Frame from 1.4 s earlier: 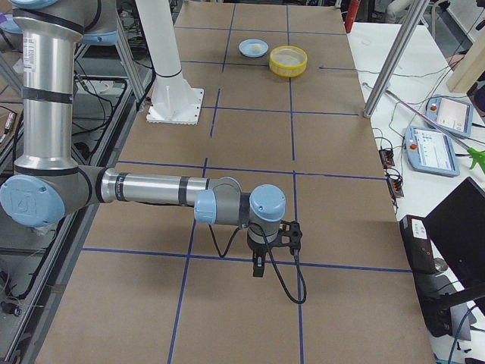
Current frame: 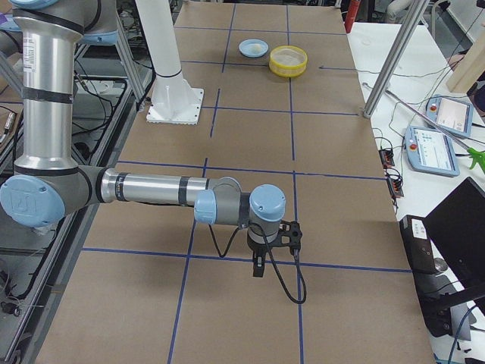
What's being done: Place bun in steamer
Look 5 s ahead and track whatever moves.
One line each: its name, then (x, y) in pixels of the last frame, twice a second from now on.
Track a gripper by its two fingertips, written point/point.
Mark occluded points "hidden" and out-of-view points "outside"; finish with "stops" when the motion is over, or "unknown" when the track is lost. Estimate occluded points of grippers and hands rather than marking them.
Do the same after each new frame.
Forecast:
robot's left gripper: outside/(270, 0) (273, 18)/(269, 22) (263, 40)/(261, 45) (257, 45)/(254, 51) (255, 45)/(253, 51) (257, 48)/(255, 54) (257, 50)/(255, 54) (256, 51)/(255, 54) (256, 51)/(255, 54) (256, 51)/(255, 53) (257, 47)/(255, 50)

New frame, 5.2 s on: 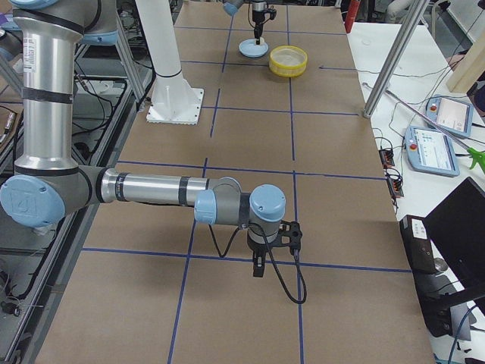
white bun: (258, 41) (268, 46) (277, 51) (286, 56) stops
robot's left gripper: (259, 45)/(257, 48) (269, 46)/(268, 49) (280, 54)/(280, 57) (284, 59)/(284, 62) (284, 60)/(285, 63) (284, 61)/(284, 64) (284, 61)/(284, 65) (284, 61)/(284, 66) (289, 52)/(289, 58) (293, 36)/(293, 43) (288, 14)/(285, 20)

